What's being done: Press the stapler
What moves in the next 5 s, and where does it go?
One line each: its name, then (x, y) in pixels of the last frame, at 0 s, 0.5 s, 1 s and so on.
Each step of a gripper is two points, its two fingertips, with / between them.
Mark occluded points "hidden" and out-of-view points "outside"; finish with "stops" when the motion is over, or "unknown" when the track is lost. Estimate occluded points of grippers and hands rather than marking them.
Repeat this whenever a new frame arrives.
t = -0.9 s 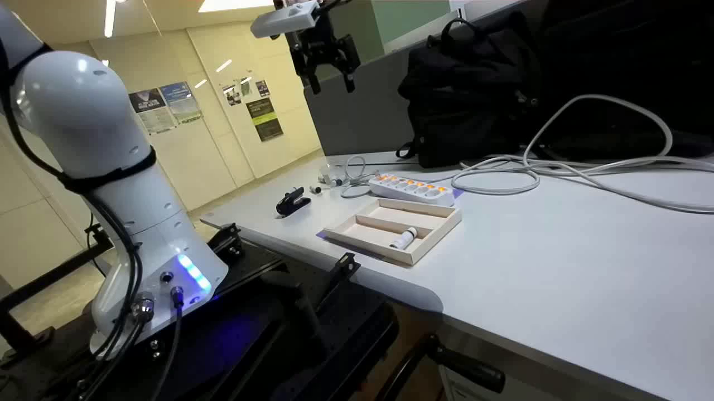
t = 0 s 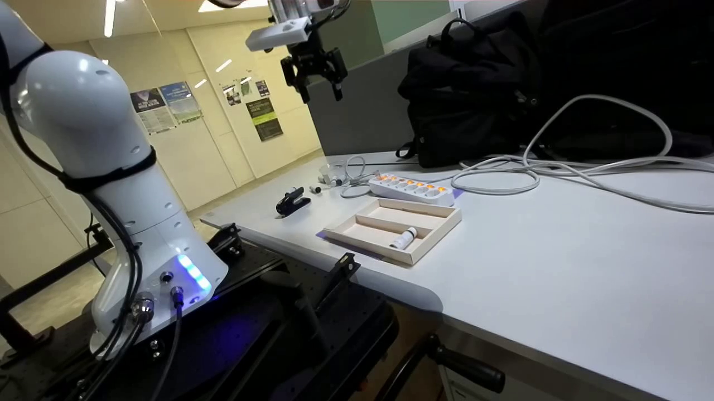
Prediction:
black two-finger gripper: (306, 102)/(339, 99) (272, 142)/(296, 137) (262, 160)/(272, 156) (271, 163)/(275, 161) (285, 166)/(289, 165) (290, 168)/(293, 168) (287, 174)/(290, 173) (290, 184)/(293, 183) (294, 188)/(297, 187) (296, 192)/(299, 191) (297, 195)/(300, 194)

